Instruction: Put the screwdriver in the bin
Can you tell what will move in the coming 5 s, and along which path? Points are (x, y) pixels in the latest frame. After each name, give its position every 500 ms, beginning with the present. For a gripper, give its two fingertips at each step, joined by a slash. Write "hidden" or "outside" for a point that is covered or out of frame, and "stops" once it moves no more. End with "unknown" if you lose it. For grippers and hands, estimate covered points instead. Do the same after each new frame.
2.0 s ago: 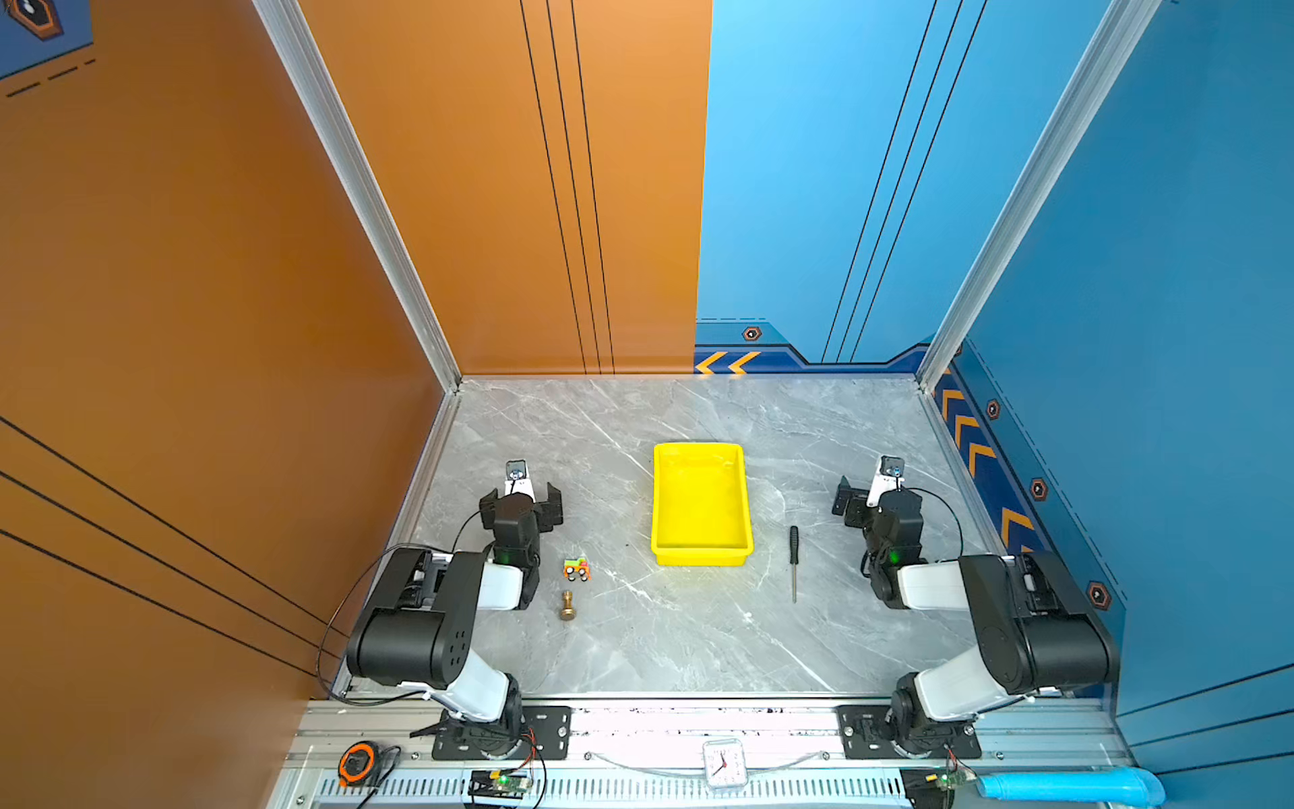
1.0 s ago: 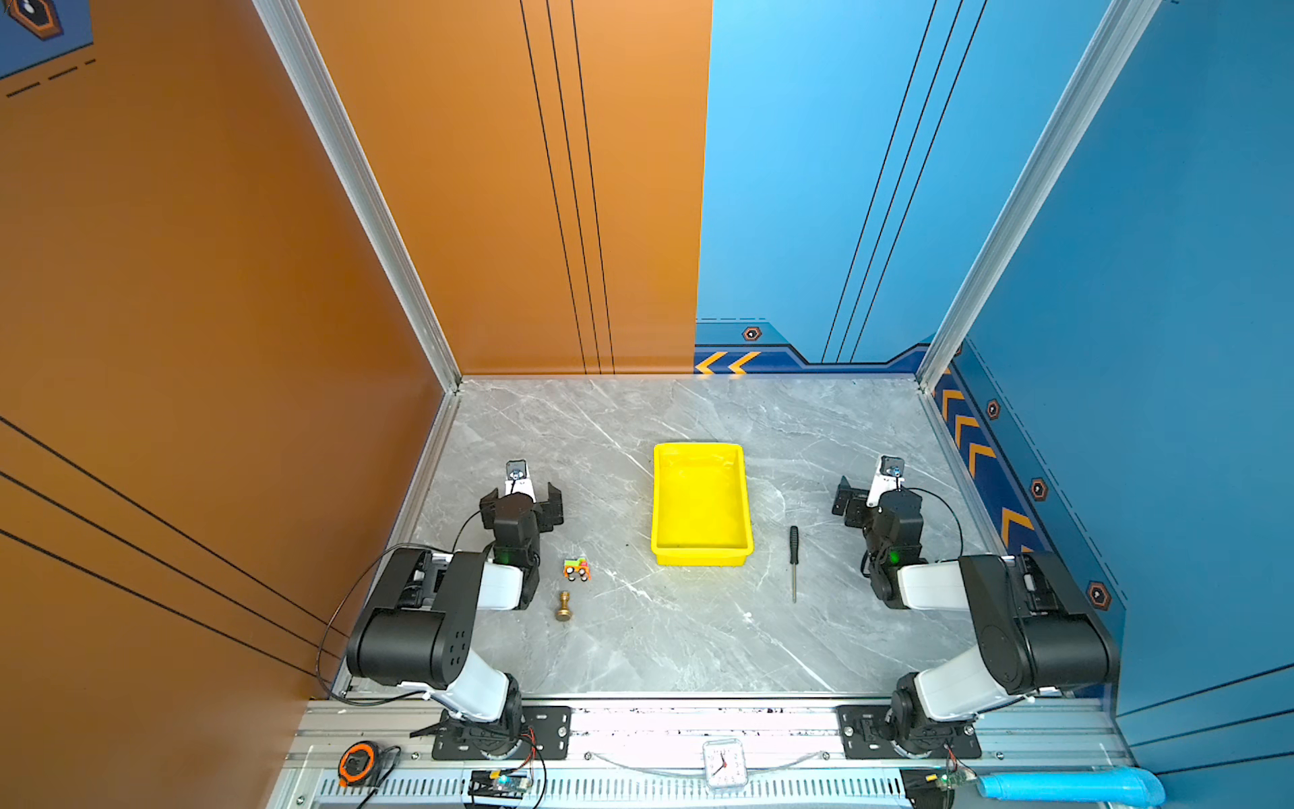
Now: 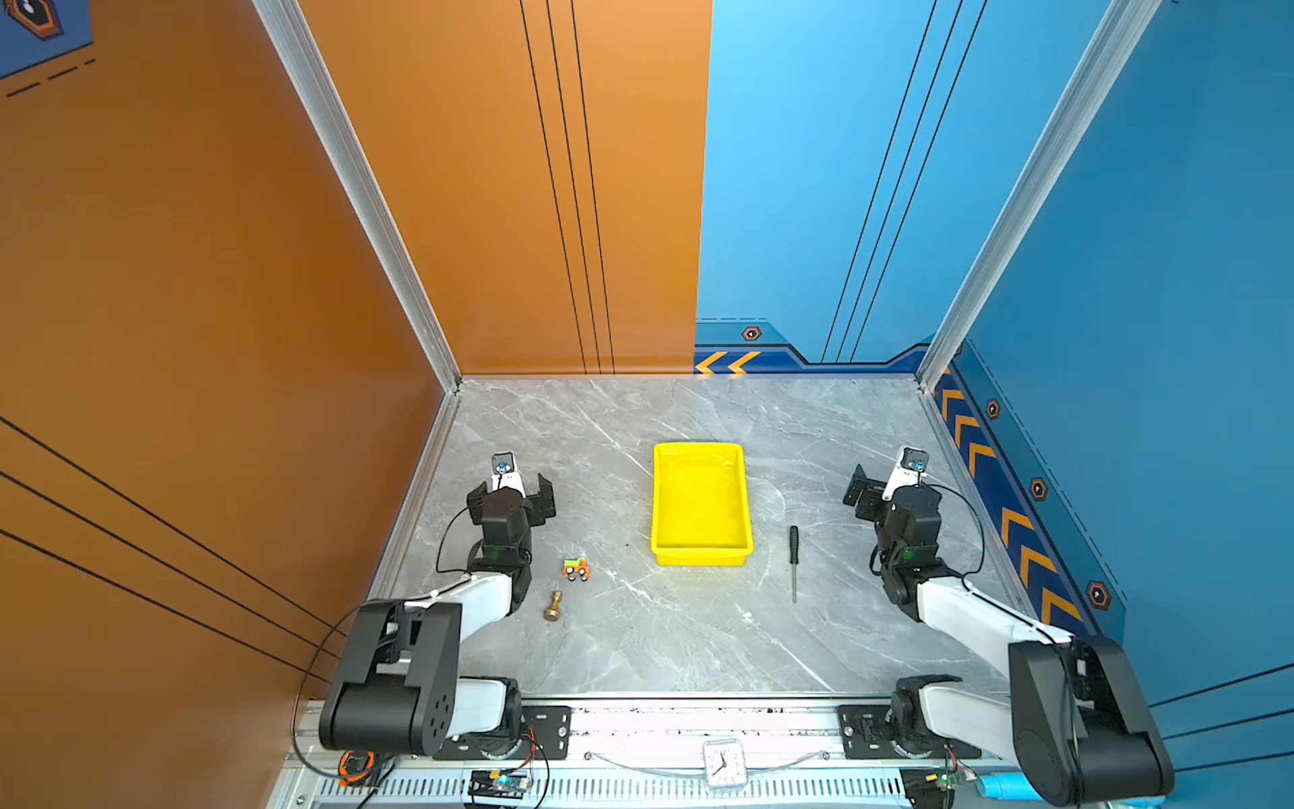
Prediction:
black-handled screwdriver: (795, 560) (795, 560) (795, 560) (795, 560) (795, 560) (794, 560) (793, 559) (792, 546) (760, 487) (707, 470) (696, 481)
robot's left gripper: (486, 480)/(537, 473) (521, 486)/(573, 485) (594, 498)/(641, 508) (667, 524)/(707, 558) (714, 540)/(749, 583) (720, 540)/(754, 583) (718, 539)/(753, 582) (685, 528)/(723, 565) (649, 510)/(689, 540) (636, 496)/(678, 522) (630, 492)/(673, 515)
robot's right gripper: (858, 468)/(912, 480) (870, 470)/(922, 495) (826, 509)/(875, 532) (791, 528)/(840, 543) (788, 537)/(824, 546) (787, 538)/(809, 543) (788, 538)/(796, 540) (793, 522)/(800, 524) (759, 450)/(767, 451) (701, 440)/(708, 441) (691, 454)/(698, 455)

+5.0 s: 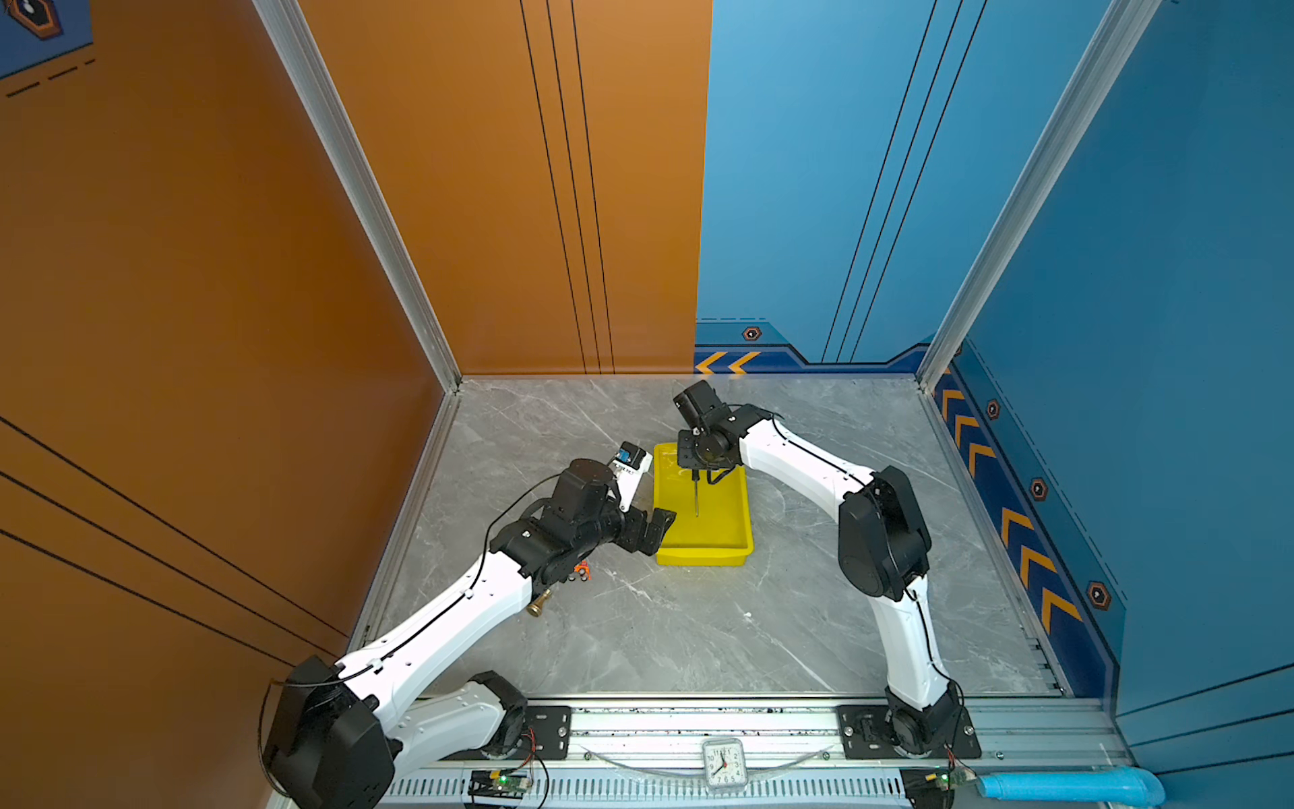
black-handled screwdriver: (696, 481) (694, 496) (695, 508) stops
robot's left gripper: (630, 491)/(673, 515) (627, 499)/(670, 521) (625, 499)/(668, 521) (622, 502)/(666, 523) (620, 503)/(664, 524) (608, 499)/(654, 519) (568, 498)/(618, 511) (543, 497)/(596, 505) (508, 506)/(563, 506) (472, 545)/(529, 539) (482, 538)/(536, 534)
robot's right gripper: (691, 455)/(698, 456) (687, 473)/(694, 473) (690, 486)/(696, 486) (687, 486)/(698, 487) (684, 486)/(701, 486) (679, 474)/(706, 474) (709, 462)/(755, 459) (760, 467)/(816, 465) (880, 482)/(938, 504) (880, 527)/(938, 541) (866, 522)/(922, 535)

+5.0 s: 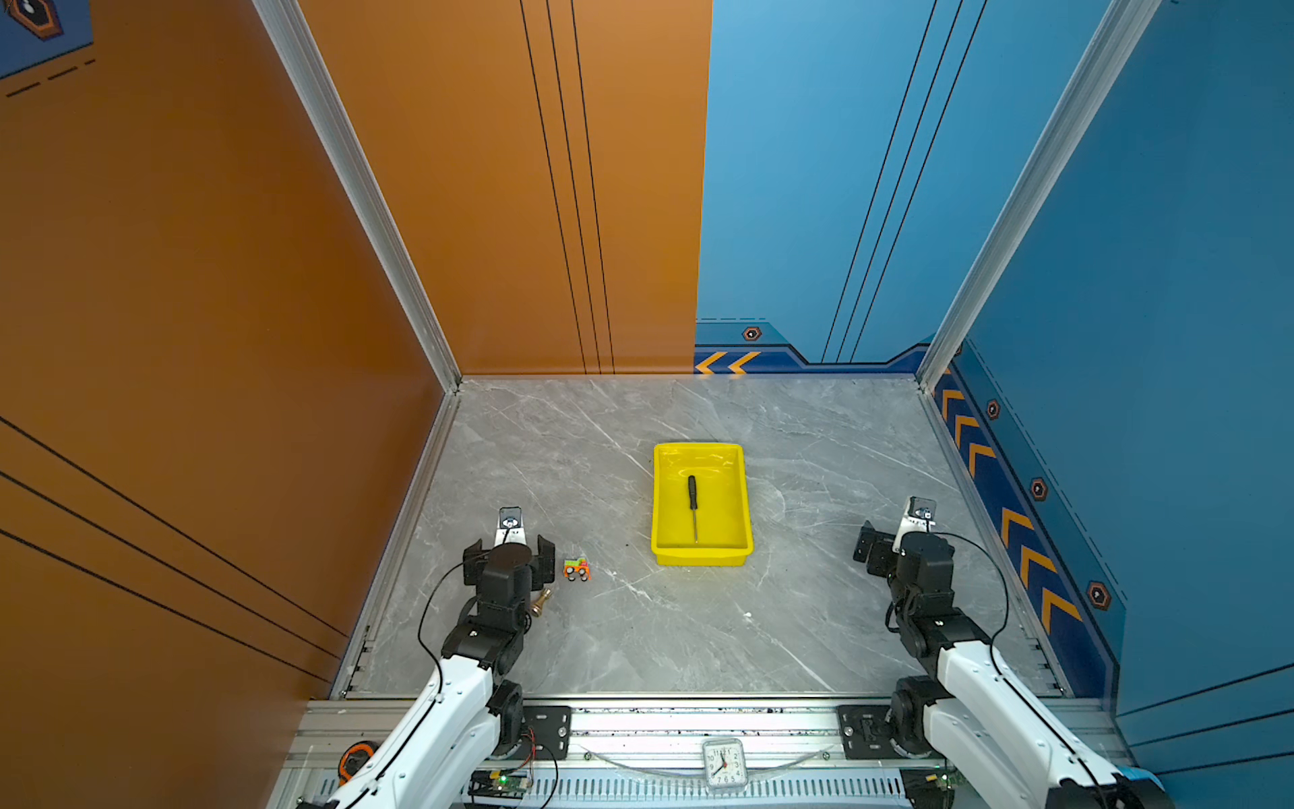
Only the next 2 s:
robot's left gripper: (483, 539)/(537, 536) (484, 520)/(536, 515) (502, 489)/(551, 487) stops
robot's right gripper: (867, 524)/(923, 537) (852, 493)/(905, 504) (851, 484)/(902, 494) stops

